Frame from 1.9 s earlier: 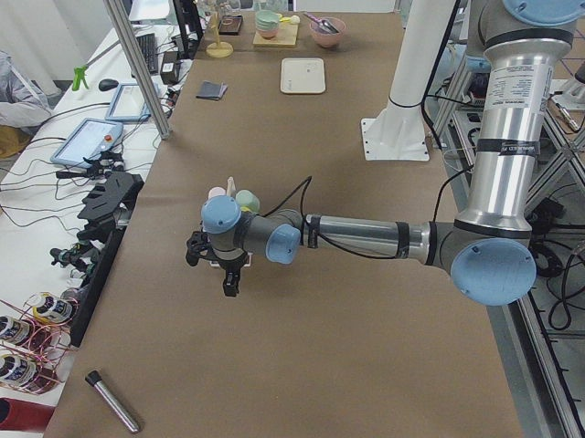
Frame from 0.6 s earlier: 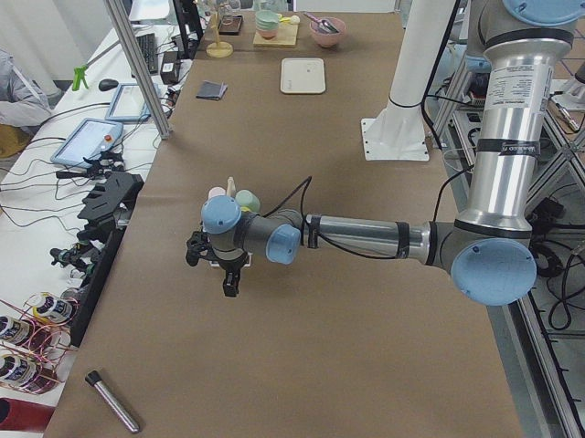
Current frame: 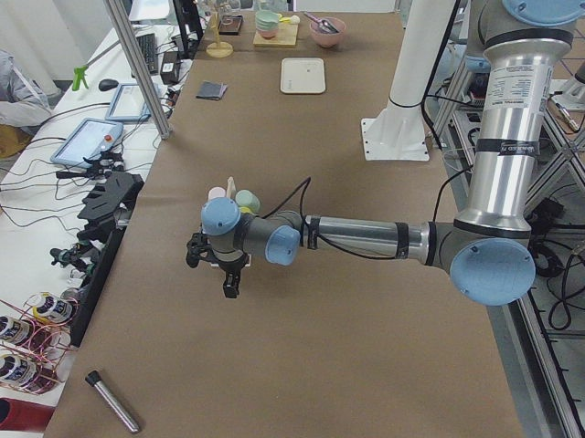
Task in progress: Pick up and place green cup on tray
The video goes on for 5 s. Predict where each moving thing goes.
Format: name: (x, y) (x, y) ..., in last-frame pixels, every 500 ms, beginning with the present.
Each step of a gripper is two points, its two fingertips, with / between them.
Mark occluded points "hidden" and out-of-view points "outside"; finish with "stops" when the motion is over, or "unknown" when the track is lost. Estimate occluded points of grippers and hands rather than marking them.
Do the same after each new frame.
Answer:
robot's left gripper: (236, 292)/(242, 263) (231, 291)/(238, 263) (231, 287)/(239, 261) (230, 268)/(239, 243) (238, 236)/(249, 214) (249, 203)/(266, 186) (233, 186)/(259, 185) (228, 172)/(254, 183) (231, 158)/(253, 175) (231, 153)/(244, 176) (243, 160)/(251, 182)
robot's right gripper: (291, 5)/outside (291, 4)/outside (290, 3)/outside (290, 3)/outside (290, 3)/outside (290, 5)/outside (288, 11)/(293, 6) (288, 23)/(294, 20) (295, 46)/(300, 42) (308, 57)/(310, 51) (311, 58)/(312, 52)

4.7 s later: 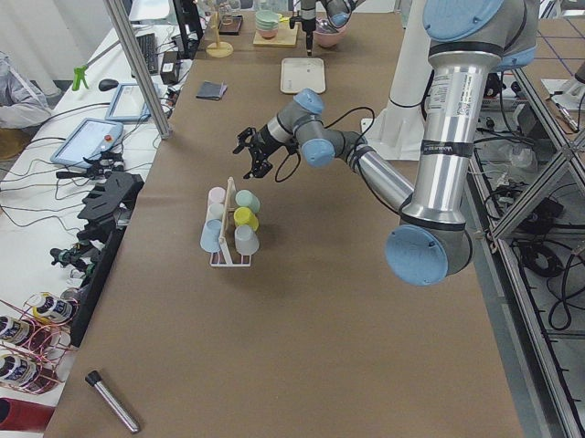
cream tray: (303, 76) (303, 76) (303, 76) (303, 76) (303, 76) (301, 76) (297, 75) (293, 75) (278, 77) (262, 78) (257, 90)
robot's left gripper: (235, 155)/(245, 178) (249, 163)/(256, 184) (255, 170)/(262, 191) (263, 179)/(270, 198) (266, 187)/(274, 205) (261, 187)/(270, 205) (259, 185)/(267, 203) (257, 193)/(266, 210) (252, 193)/(261, 211) (244, 194)/(254, 212) (239, 196)/(249, 213)
robot's right gripper: (311, 57)/(312, 51) (310, 59)/(311, 52) (308, 60)/(308, 55) (306, 61)/(306, 57) (302, 63)/(303, 59) (302, 62)/(303, 60) (303, 60)/(303, 60) (296, 58)/(296, 58) (283, 59)/(283, 59) (270, 60)/(270, 59) (261, 71)/(261, 70)

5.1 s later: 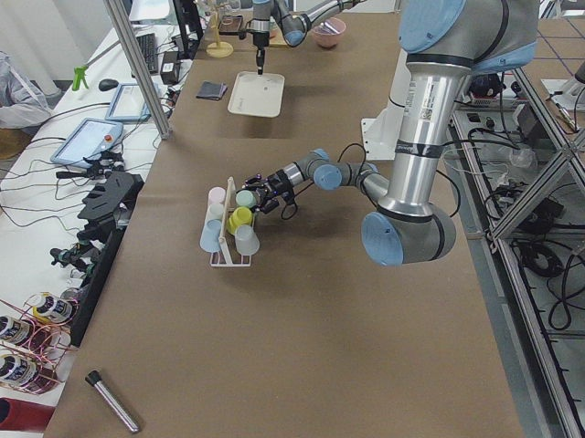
pale green cup: (247, 201) (246, 198) (245, 196) (243, 193) (240, 187) (240, 175) (241, 163) (243, 153) (247, 144) (244, 134) (240, 125)
cream tray: (256, 94) (261, 106) (265, 118) (269, 130) (271, 137) stops
robot's left gripper: (238, 196)/(248, 213) (237, 197)/(244, 211) (237, 195)/(243, 207) (234, 190)/(240, 201) (231, 181)/(237, 192) (232, 169)/(237, 179) (233, 151)/(238, 164) (235, 141)/(242, 158) (237, 142)/(249, 152) (234, 141)/(245, 142) (233, 134)/(244, 130)
robot's right gripper: (261, 75)/(261, 75) (269, 93)/(269, 92) (272, 103)/(272, 103) (271, 112)/(271, 111) (274, 115)/(274, 115) (274, 116)/(274, 115) (270, 109)/(272, 105) (261, 83)/(265, 79) (261, 57)/(267, 54) (269, 38)/(274, 34) (284, 21)/(286, 14)

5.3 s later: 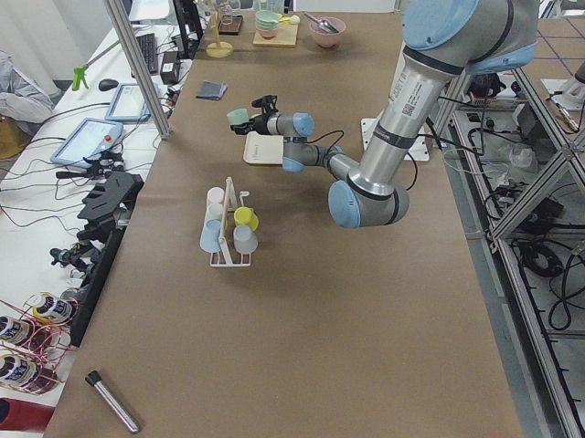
pale green cup: (239, 120) (248, 122) (257, 125) (266, 128) (268, 127) stops
robot's left gripper: (234, 124)/(244, 118) (255, 119)/(265, 111) (264, 128)/(273, 121) (263, 136)/(271, 129) (265, 137)/(272, 129) stops
robot's right gripper: (290, 10)/(291, 2) (303, 1)/outside (305, 3)/outside (299, 5)/outside stops

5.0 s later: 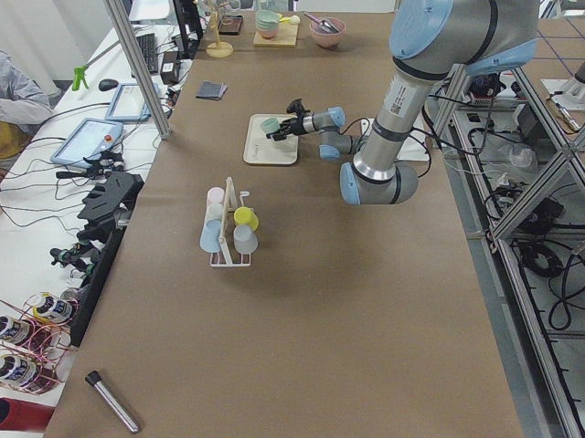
robot's left gripper: (268, 137)/(274, 130) (268, 136)/(273, 130) (266, 137)/(272, 129) (266, 136)/(272, 128) (266, 129)/(273, 121) (267, 124)/(275, 116) (245, 136)/(258, 126) (219, 160)/(236, 148) (201, 208)/(215, 189) (228, 274)/(234, 247) (260, 311)/(264, 279)

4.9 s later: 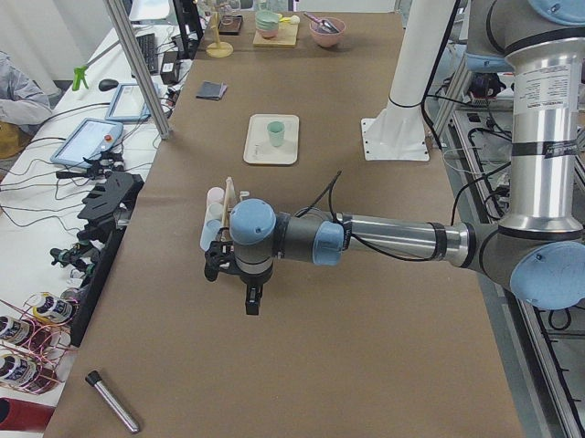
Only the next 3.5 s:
robot's left gripper: (254, 307)/(259, 275) (265, 315)/(268, 282) (266, 316)/(268, 283) (267, 322)/(269, 289) (269, 319)/(270, 286) stops

